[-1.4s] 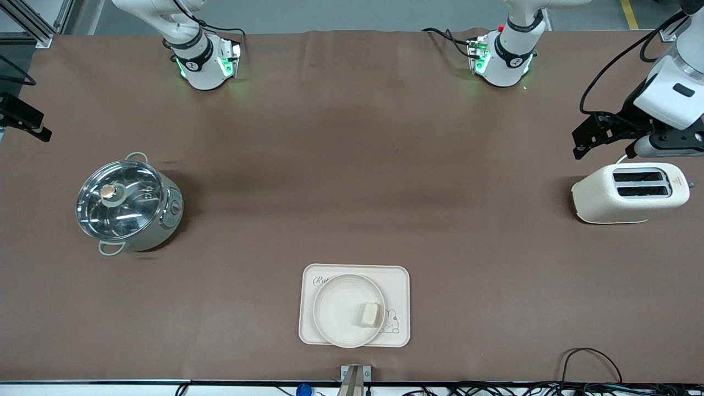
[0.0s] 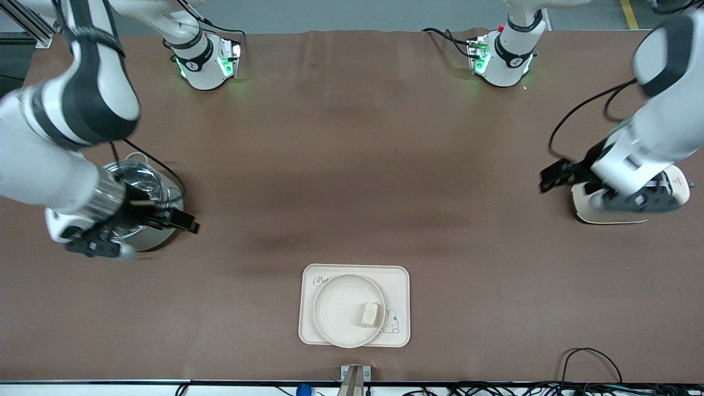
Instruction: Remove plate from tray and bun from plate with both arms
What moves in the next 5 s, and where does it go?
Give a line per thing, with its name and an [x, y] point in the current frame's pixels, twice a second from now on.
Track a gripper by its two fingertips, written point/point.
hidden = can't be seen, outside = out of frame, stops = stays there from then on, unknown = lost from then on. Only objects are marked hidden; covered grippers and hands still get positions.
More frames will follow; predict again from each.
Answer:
round cream plate: [349, 310] [349, 310] [349, 310] [349, 310] [350, 310] [360, 289] [369, 251] [374, 226] stops
small pale bun: [371, 315] [371, 315] [371, 315] [371, 315] [370, 313] [353, 271] [358, 243] [359, 224] stops
robot's left gripper: [542, 189]/[583, 191] [469, 222]/[505, 220] [447, 237]/[480, 233] [447, 238]/[480, 234] [447, 238]/[480, 234] [445, 238]/[478, 234] [438, 236]/[470, 230] [435, 235]/[466, 229] [401, 229]/[431, 221] [369, 224]/[398, 218] [354, 226]/[381, 222]
robot's right gripper: [164, 226]/[197, 229] [261, 264]/[289, 273] [308, 276]/[334, 285] [312, 289]/[332, 296] [321, 295]/[323, 296] [324, 285]/[325, 285] [332, 247]/[333, 247] [344, 224]/[345, 224] [317, 229]/[337, 230] [258, 243]/[289, 244] [143, 234]/[181, 234]

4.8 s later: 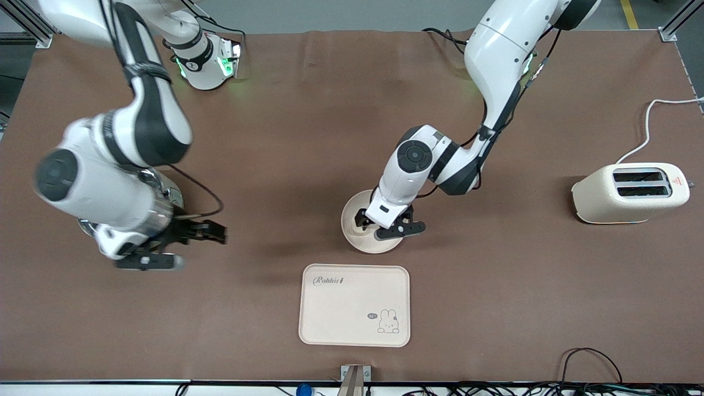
small pale bun: [360, 224] [360, 224] [360, 224] hidden hidden hidden hidden [481, 244] stops
robot's left gripper: [363, 227]/[392, 223] [348, 226]/[375, 221] [354, 228]/[365, 226] [394, 234]/[397, 234] [456, 230]/[459, 230] [487, 233]/[496, 232] [483, 240]/[510, 238] [482, 239]/[511, 238] [502, 246]/[534, 245] [562, 201]/[605, 198] [582, 158]/[632, 156]
robot's right gripper: [187, 241]/[222, 240] [98, 217]/[140, 219] [11, 171]/[56, 175] outside/[48, 143] [17, 140]/[65, 140] [16, 139]/[65, 139] [18, 137]/[66, 137] stops

